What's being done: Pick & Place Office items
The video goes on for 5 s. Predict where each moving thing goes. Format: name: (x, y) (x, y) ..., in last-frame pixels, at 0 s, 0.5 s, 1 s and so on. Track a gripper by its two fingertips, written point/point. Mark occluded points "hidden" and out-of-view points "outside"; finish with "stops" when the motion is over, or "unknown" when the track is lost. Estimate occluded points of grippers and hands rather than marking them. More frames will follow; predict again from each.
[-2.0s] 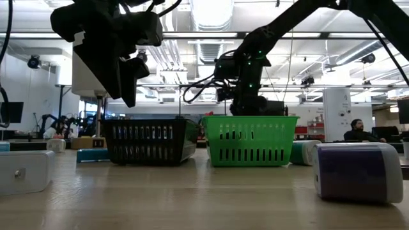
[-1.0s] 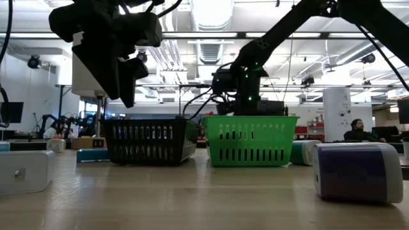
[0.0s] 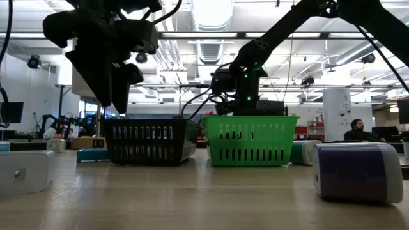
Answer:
light gray rectangular box: hidden hidden (234, 83) (236, 50) (244, 56) (243, 91) hidden hidden hidden hidden hidden
robot's left gripper: (122, 113)/(107, 106) (121, 113)/(107, 106) (128, 111)/(114, 107) (137, 107)/(127, 106) (138, 106)/(129, 105) (136, 107)/(130, 105) (132, 108)/(127, 105) (130, 106)/(119, 104) (119, 96)/(109, 92) (126, 70)/(118, 59) (134, 65)/(124, 53)
robot's right gripper: (244, 150)/(242, 149) (243, 139)/(242, 138) (240, 93)/(239, 94) (239, 50)/(238, 55) (252, 60)/(249, 68) (249, 98)/(246, 102) (260, 115)/(254, 117) (259, 105)/(252, 107) (267, 62)/(260, 73) (282, 50)/(276, 66) (288, 57)/(282, 72)

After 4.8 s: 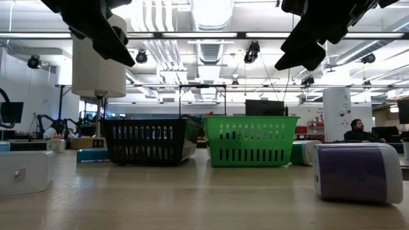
robot's left gripper: (134, 65)/(124, 53) (135, 64)/(125, 53) (143, 56)/(133, 44) (147, 51)/(137, 38) (147, 50)/(137, 37) (146, 50)/(136, 37) (146, 50)/(136, 37) (146, 51)/(136, 38) (144, 54)/(131, 39) (129, 77)/(123, 65) (116, 105)/(111, 99)
robot's right gripper: (283, 52)/(277, 68) (295, 79)/(289, 91) (296, 66)/(289, 79) (307, 80)/(299, 92) (304, 89)/(297, 101) (296, 87)/(288, 99) (280, 102)/(276, 110) (277, 101)/(275, 102) (283, 92)/(281, 96) (285, 83)/(282, 90) (286, 84)/(282, 92)

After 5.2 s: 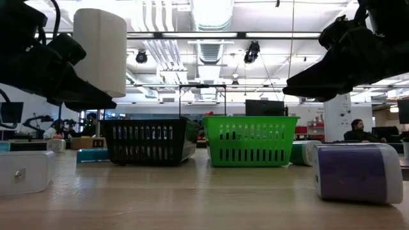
robot's left gripper: (116, 106)/(110, 101) (112, 108)/(104, 98) (107, 117)/(98, 103) (93, 130)/(87, 118) (85, 138)/(81, 125) (85, 128)/(81, 123) (88, 147)/(81, 147) (93, 151)/(86, 150) (100, 146)/(94, 140) (100, 148)/(97, 143) (96, 160)/(94, 158)

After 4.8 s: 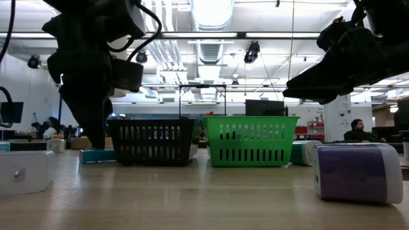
small teal box: (102, 156) (103, 155) (95, 155) (83, 144) (95, 97) (104, 52) (123, 21) (159, 11) (194, 2) (229, 8) (232, 5)
robot's left gripper: (100, 151)/(98, 146) (96, 163)/(93, 162) (86, 164)/(82, 165) (69, 149)/(63, 150) (87, 104)/(82, 97) (93, 66)/(86, 53) (115, 31)/(108, 14) (153, 24)/(150, 7) (186, 11)/outside (219, 19)/(217, 2) (223, 16)/outside
robot's right gripper: (286, 87)/(282, 95) (286, 88)/(283, 96) (286, 88)/(283, 96) (285, 87)/(282, 95) (266, 52)/(261, 59) (250, 24)/(244, 30) (256, 38)/(246, 37) (252, 7)/(240, 7) outside/(239, 0) outside outside

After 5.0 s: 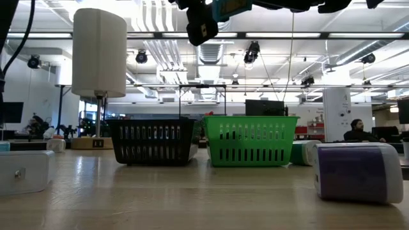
small teal box: (232, 5) (233, 4) (233, 3) (234, 7) (236, 16) (238, 27) (241, 43) (246, 71) (246, 93) (245, 116) (244, 131)
robot's left gripper: (223, 16)/outside (223, 16)/outside (224, 14)/outside (229, 19)/outside (223, 23)/outside outside outside (164, 4)/outside (150, 9)/outside (150, 16)/outside (150, 16)/outside
robot's right gripper: outside outside outside (246, 2)/(244, 3) (245, 2)/(243, 2) (246, 19)/(245, 19) (247, 30)/(246, 30) (254, 59)/(253, 59) (252, 88)/(251, 89) (239, 113)/(238, 113) (239, 109)/(236, 110)

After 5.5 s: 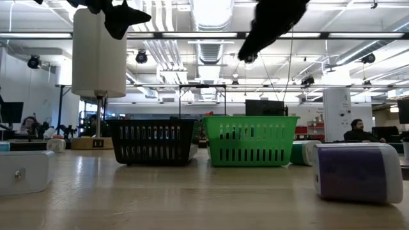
robot's left gripper: (150, 19)/outside (152, 23)/(144, 1) (152, 23)/(145, 1) (151, 26)/(144, 4) (150, 27)/(143, 5) (150, 27)/(144, 5) (150, 28)/(144, 5) (149, 28)/(143, 5) (149, 28)/(143, 6) (150, 30)/(144, 8) (152, 37)/(151, 22)
robot's right gripper: (241, 56)/(240, 59) (270, 45)/(269, 51) (303, 59)/(301, 66) (384, 71)/(379, 78) outside outside outside outside outside outside (316, 65)/(313, 65)

